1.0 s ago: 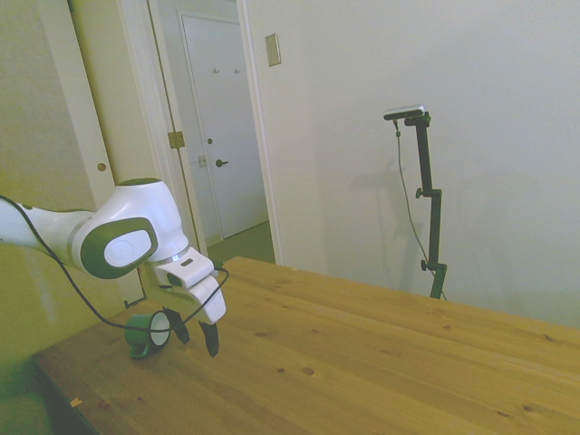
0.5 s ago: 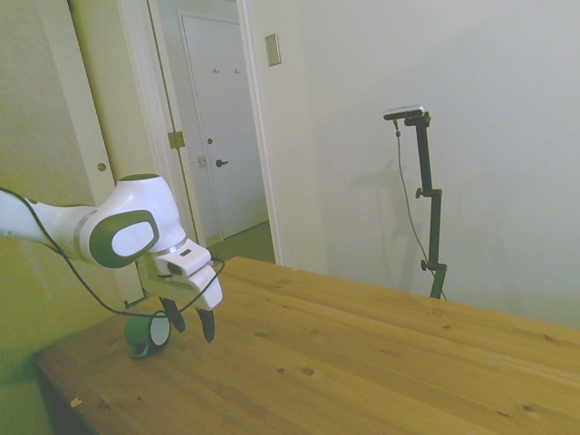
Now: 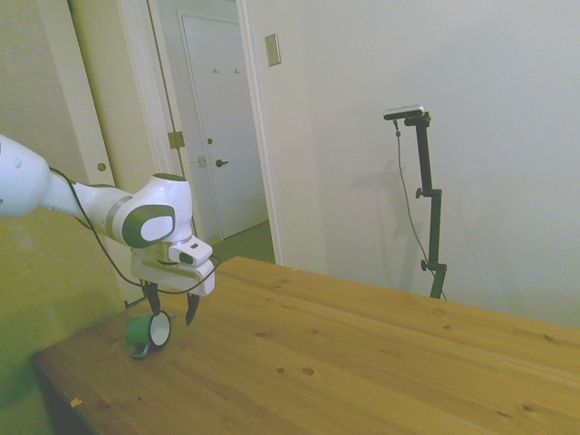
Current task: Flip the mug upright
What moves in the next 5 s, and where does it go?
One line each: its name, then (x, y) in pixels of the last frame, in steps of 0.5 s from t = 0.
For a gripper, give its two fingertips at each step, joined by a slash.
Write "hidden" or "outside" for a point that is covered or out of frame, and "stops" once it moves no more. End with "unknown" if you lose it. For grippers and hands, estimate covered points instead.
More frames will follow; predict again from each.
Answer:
green enamel mug: (148, 333) (148, 333) (148, 333) (148, 333) (148, 333) (148, 332) (148, 331) (149, 329) (140, 317) (148, 307) (177, 310)
gripper: (190, 324)/(161, 314) (180, 314)/(148, 305) (164, 325)/(133, 312) (154, 330)/(124, 316) (150, 323)/(121, 308) (151, 323)/(123, 308) (146, 321)/(131, 312) (142, 317)/(136, 314) (127, 304)/(127, 304) (127, 298)/(127, 298) (169, 301)/(169, 301)

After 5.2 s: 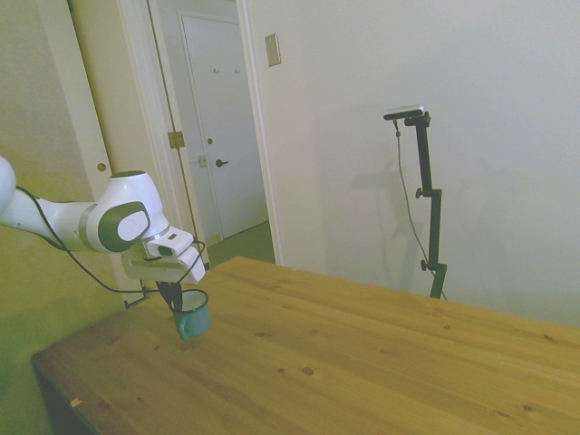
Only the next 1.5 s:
green enamel mug: (191, 314) (205, 325) (206, 329) (206, 330)
gripper: (179, 309)/(179, 309) (193, 319)/(193, 319) stops

